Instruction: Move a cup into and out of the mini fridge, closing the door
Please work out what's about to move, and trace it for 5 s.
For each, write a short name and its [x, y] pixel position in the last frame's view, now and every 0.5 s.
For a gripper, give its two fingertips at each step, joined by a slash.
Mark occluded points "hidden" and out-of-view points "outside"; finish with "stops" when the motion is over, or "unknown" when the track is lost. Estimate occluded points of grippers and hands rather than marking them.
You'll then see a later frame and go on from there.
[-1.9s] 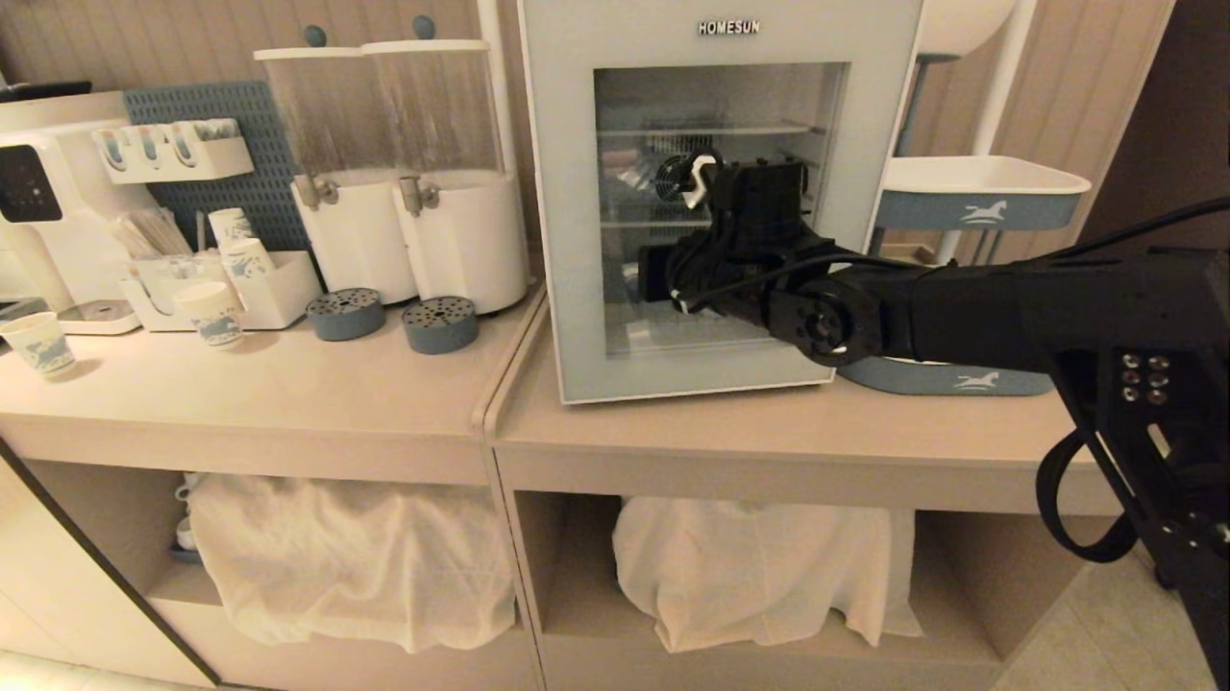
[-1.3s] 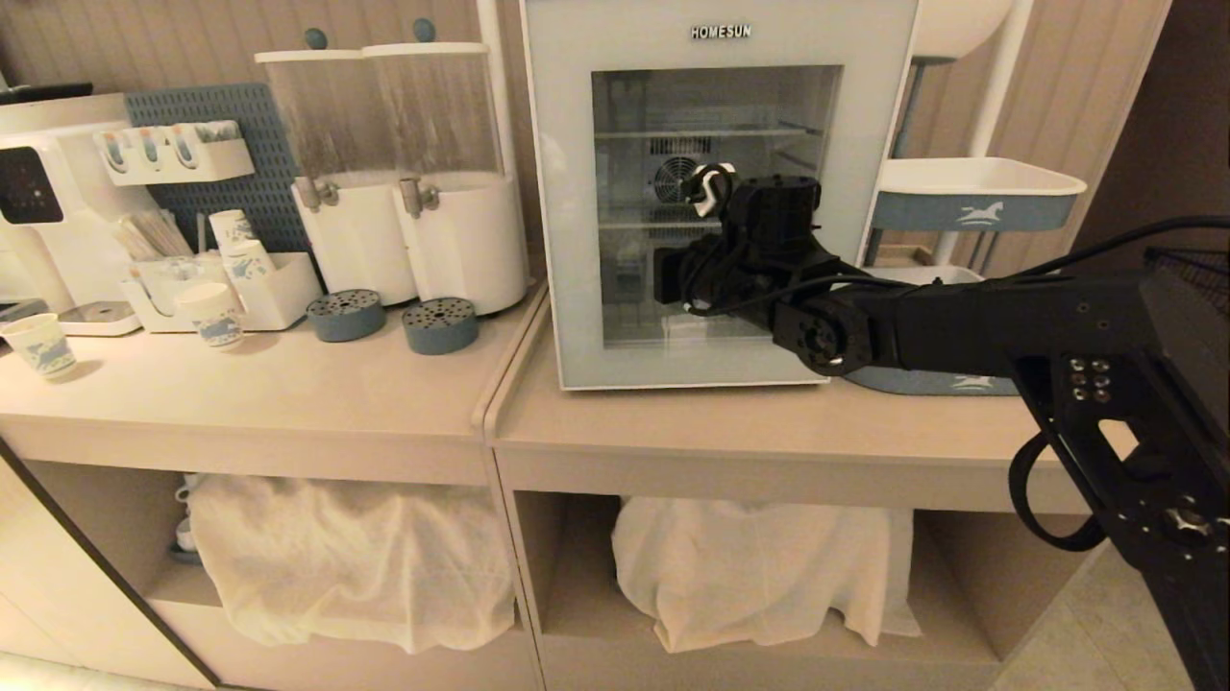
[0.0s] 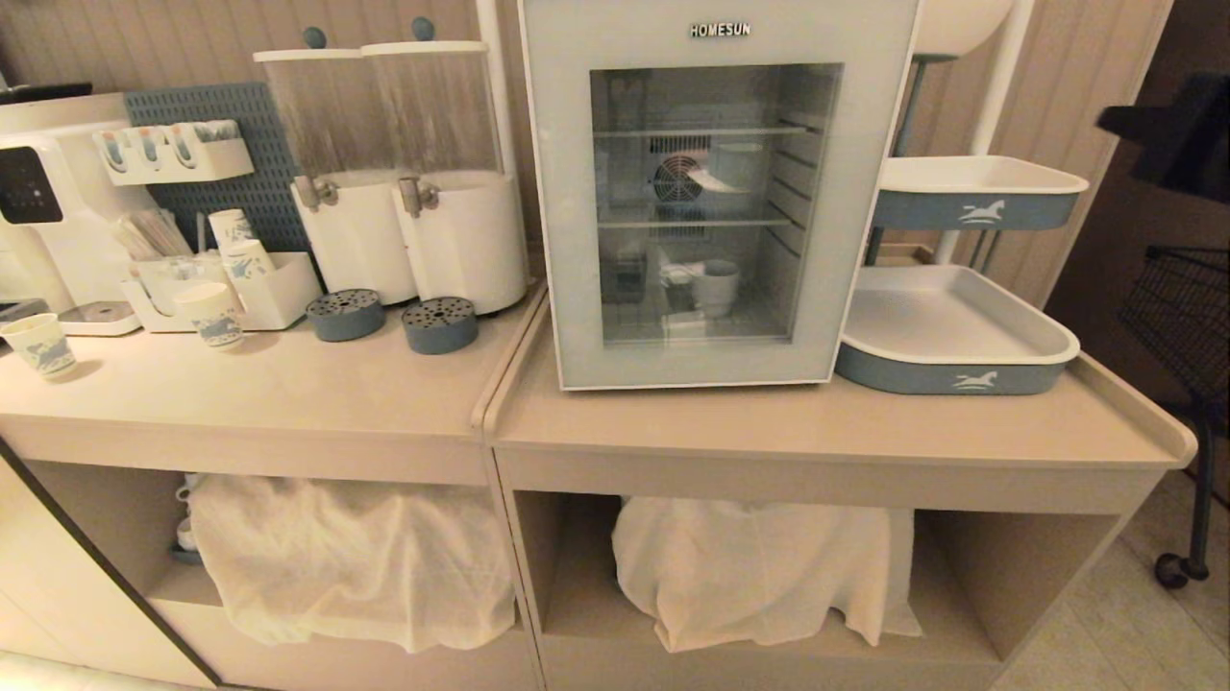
robot's right gripper: [1091, 146]/[1094, 146] [1075, 116]/[1076, 117] outside outside outside stops

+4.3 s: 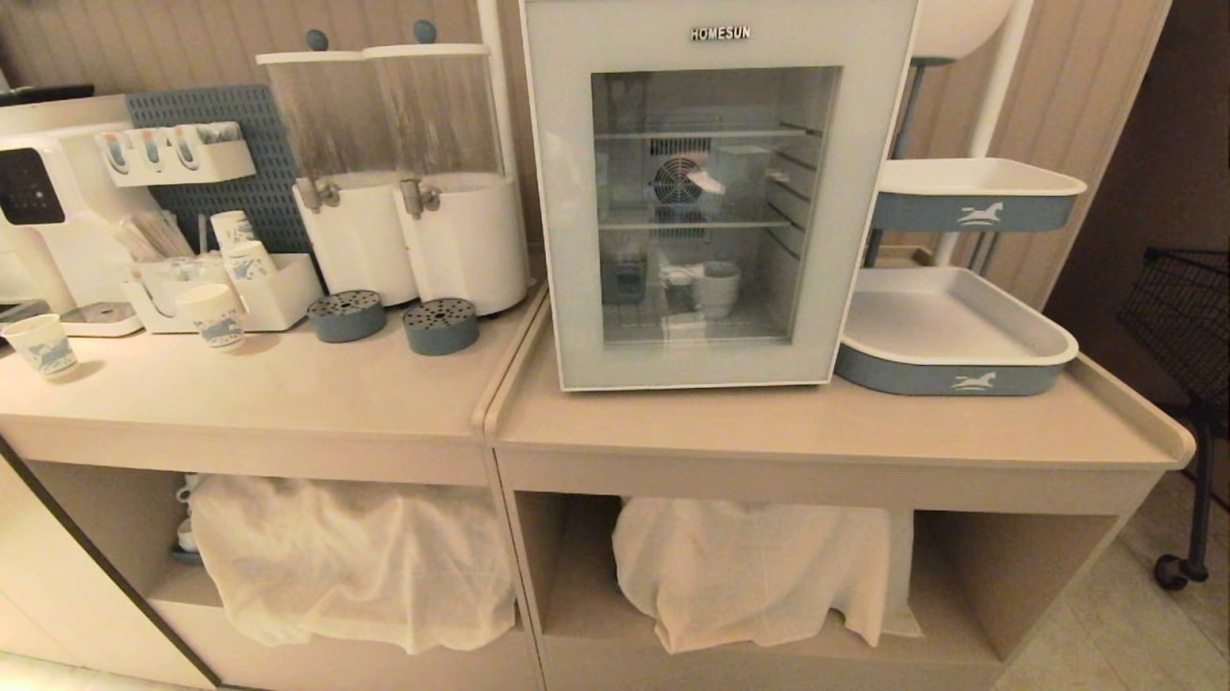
mini fridge glass door: [705, 182] [705, 182] [705, 182] [705, 182] [719, 194] [730, 202] stops
robot's left gripper: outside outside outside outside outside outside outside outside outside outside [239, 302]/[241, 301]

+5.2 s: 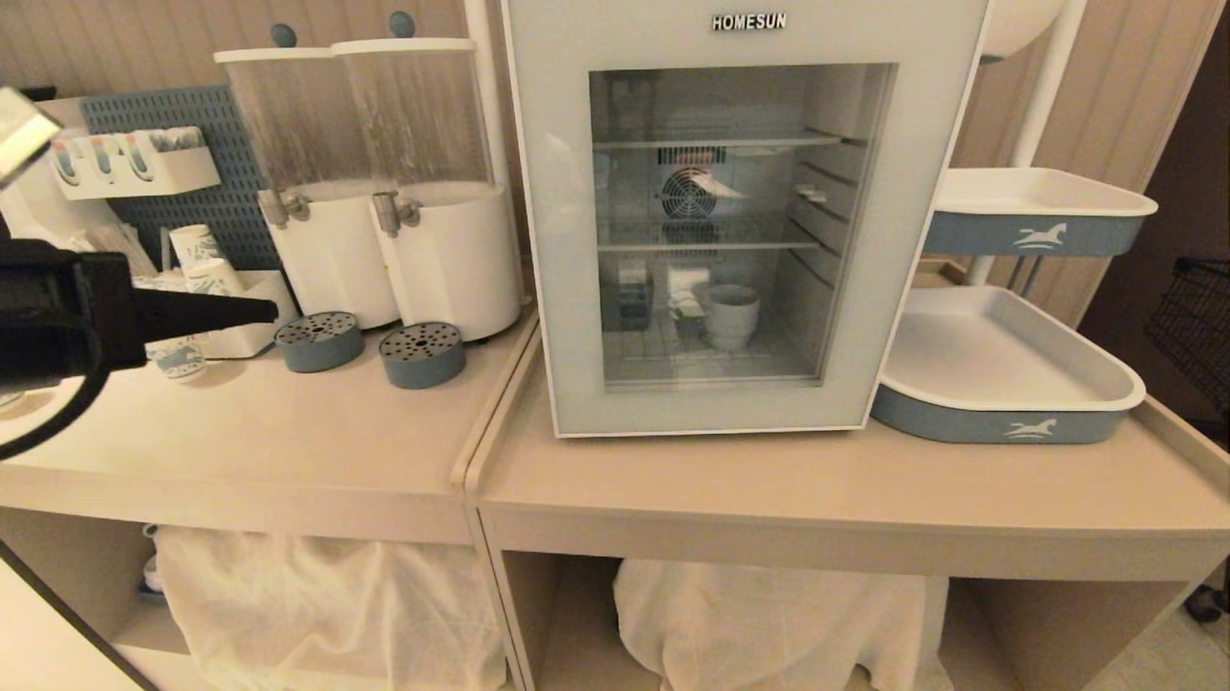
robot's left gripper: [274, 304]/[277, 303] [332, 308]/[352, 320] [391, 294]/[399, 311] [433, 286]/[431, 311] [501, 266]/[502, 297] [516, 257]/[529, 292] [528, 270]/[543, 297] [535, 262]/[548, 284] [552, 265]/[565, 286] [561, 289]/[561, 309] [576, 313]/[577, 336]

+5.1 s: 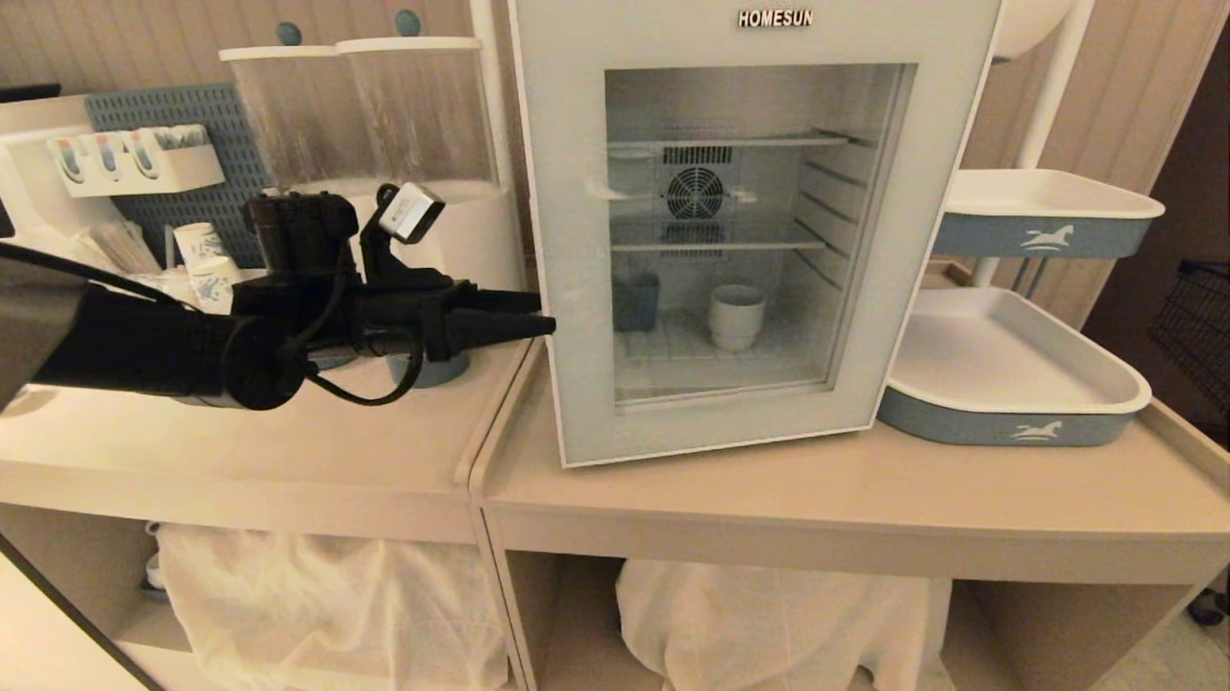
mini fridge glass door: [740, 209] [763, 217] [785, 226] [815, 236] [841, 256] [850, 265] [835, 261] [826, 259] [829, 260] [858, 266] [985, 280]
robot's left gripper: [579, 320]/[580, 345] [591, 336]/[591, 366] [628, 367]/[637, 416] [697, 404]/[731, 483] [779, 448]/[853, 570] [898, 533]/outside [869, 533]/outside [707, 403]/[793, 541] [735, 377]/[824, 481] [766, 383]/[861, 481] [911, 420]/[1094, 543]

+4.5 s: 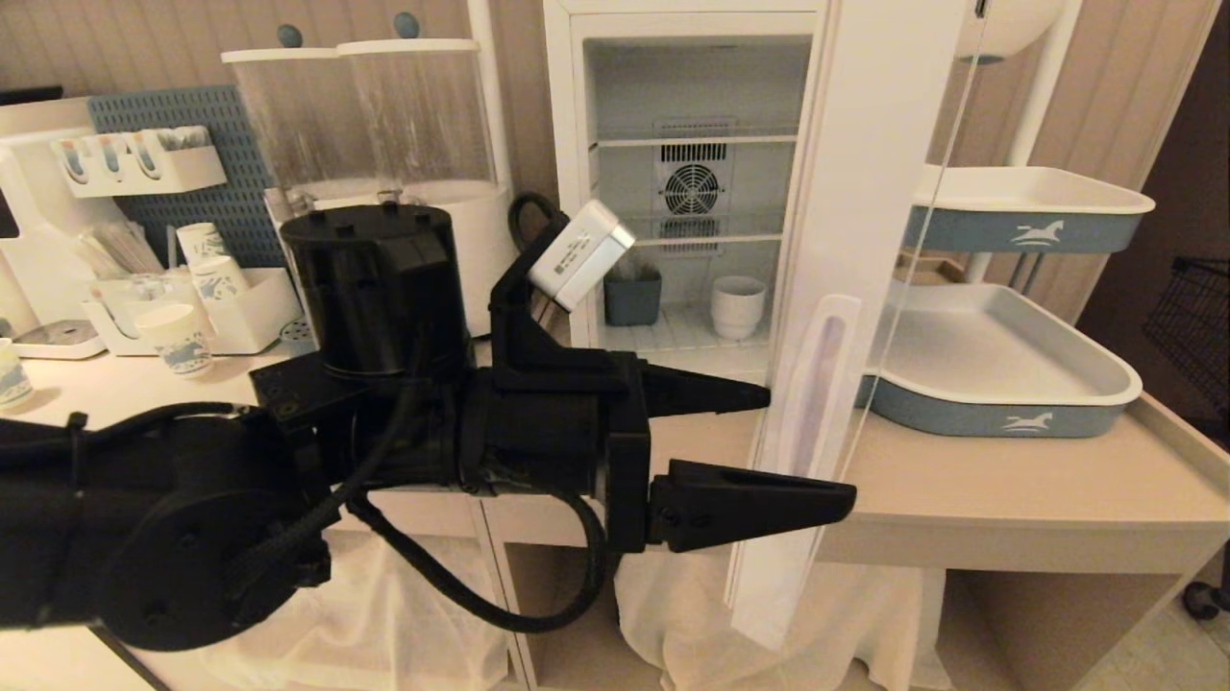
mini fridge glass door: [849, 265] [977, 279] [1070, 288] [1040, 288] [1022, 292] [1022, 292] [1022, 292] [1038, 291] [1099, 280] [1094, 282] [1080, 286]
robot's left gripper: [760, 383]/[853, 479] [899, 416]/[1073, 538] [1110, 539]/outside [1087, 689]/outside [974, 641]/outside [845, 532]/outside [893, 468]/[1197, 631] [941, 461]/[1169, 590] [1122, 496]/outside [1102, 616]/outside [728, 537]/[932, 660]

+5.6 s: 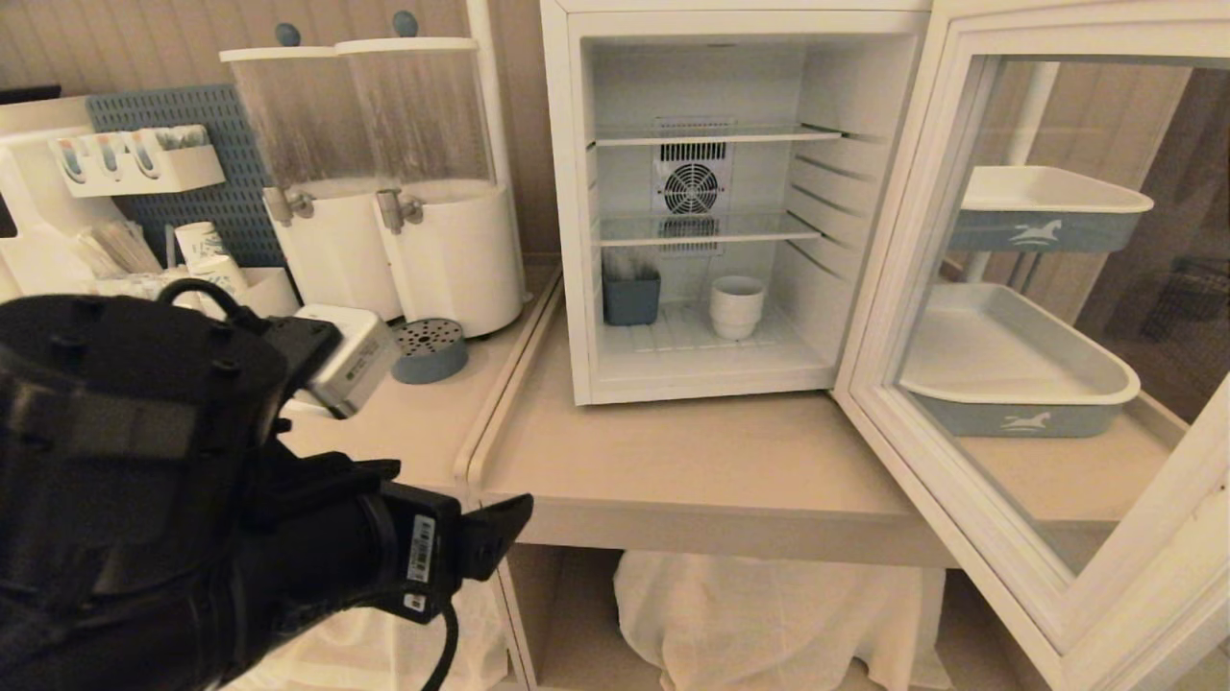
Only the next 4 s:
robot's left gripper: [392, 459]/[528, 494] [331, 410]/[442, 448] [235, 401]/[240, 403] outside outside outside outside outside outside

